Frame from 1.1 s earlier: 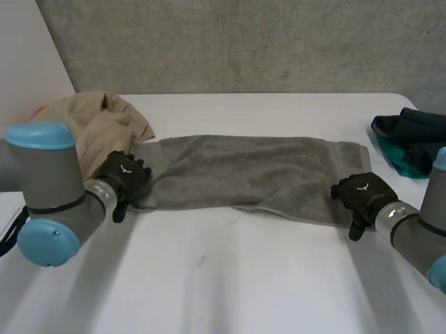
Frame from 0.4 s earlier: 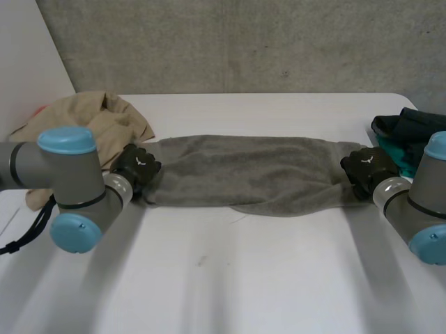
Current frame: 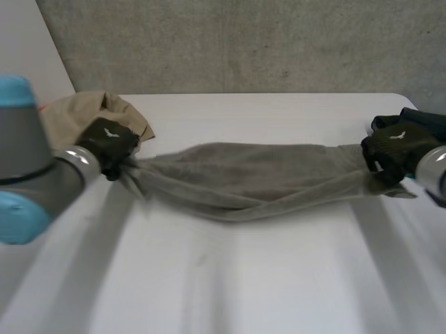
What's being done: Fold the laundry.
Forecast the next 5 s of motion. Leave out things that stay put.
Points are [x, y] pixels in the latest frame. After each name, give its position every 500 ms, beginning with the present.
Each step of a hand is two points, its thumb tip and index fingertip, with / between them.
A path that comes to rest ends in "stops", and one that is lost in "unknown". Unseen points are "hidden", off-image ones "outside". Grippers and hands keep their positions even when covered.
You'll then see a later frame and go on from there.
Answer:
gray towel: [261, 179] [237, 205] [252, 61] [246, 155] [246, 173] [257, 170] [258, 171] [251, 184] [255, 175] [279, 42] [261, 138]
left gloved robot hand: [113, 177]/[128, 160] [118, 164]/[130, 151] [100, 71]/[110, 56] [110, 162]/[124, 131] [127, 216]/[149, 186] [133, 203]/[155, 176] [125, 189]/[146, 170] [107, 195]/[127, 180] [100, 232]/[124, 220] outside outside
right gloved robot hand: [387, 184]/[372, 170] [394, 189]/[378, 176] [399, 67]/[392, 50] [369, 179]/[359, 165] [364, 209]/[352, 194] [364, 213]/[351, 198] [367, 213]/[353, 198] [379, 216]/[362, 202] [401, 194]/[382, 182] [413, 32]/[405, 25] [414, 151]/[397, 142]

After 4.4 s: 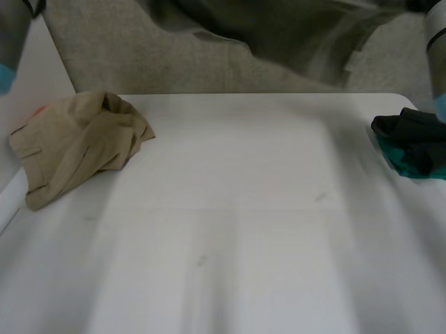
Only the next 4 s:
gray towel: [282, 22] [265, 119] [247, 215] [244, 188] [247, 188] [247, 188] [247, 188] [248, 188] [234, 85]
left gloved robot hand: outside outside [84, 255]/[106, 238] [122, 164]/[132, 143] [112, 177]/[133, 129] [108, 194]/[137, 146] [97, 216]/[131, 168] [130, 191]/[144, 176] [104, 101]/[112, 86]
right gloved robot hand: [413, 8]/[406, 2] [414, 127]/[399, 119] [415, 246]/[392, 235] [359, 167]/[346, 147] [363, 185]/[338, 143] [362, 182]/[343, 150] [360, 171]/[349, 159] [358, 172]/[348, 159] [375, 94]/[366, 81]

